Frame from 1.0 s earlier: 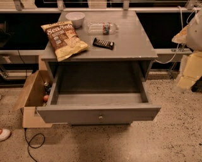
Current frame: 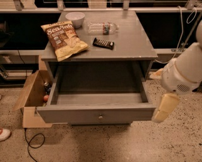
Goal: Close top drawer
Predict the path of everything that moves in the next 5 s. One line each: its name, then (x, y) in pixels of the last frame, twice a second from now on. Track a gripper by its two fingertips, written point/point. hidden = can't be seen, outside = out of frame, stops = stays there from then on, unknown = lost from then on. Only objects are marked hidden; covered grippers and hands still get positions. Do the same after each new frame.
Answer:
grey top drawer: (99, 91) (99, 91) (99, 91) (99, 91) (99, 91) (99, 91) (99, 90) (99, 86) (99, 82) stops
robot gripper with yellow fingers: (150, 77)/(155, 121) (137, 97)/(141, 133) (125, 118)/(125, 134) (125, 123)/(125, 127) (125, 122)/(126, 125) (126, 120)/(126, 123) (126, 115)/(127, 118) (124, 112)/(125, 115) (123, 109)/(124, 112) (124, 106)/(125, 109) (125, 102)/(125, 105)

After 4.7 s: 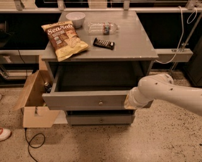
grey top drawer: (99, 82) (99, 80) (99, 78) (99, 76) (99, 74) (99, 73) (99, 72) (99, 72) stops
robot gripper with yellow fingers: (124, 105)/(125, 108) (125, 101)/(125, 104) (125, 97)/(126, 100) (123, 94)/(124, 97) (122, 92)/(122, 95) (121, 91)/(121, 93) (121, 89)/(121, 92) (121, 88)/(121, 90) (122, 87)/(122, 89) (123, 86)/(123, 88) (123, 86)/(123, 88)

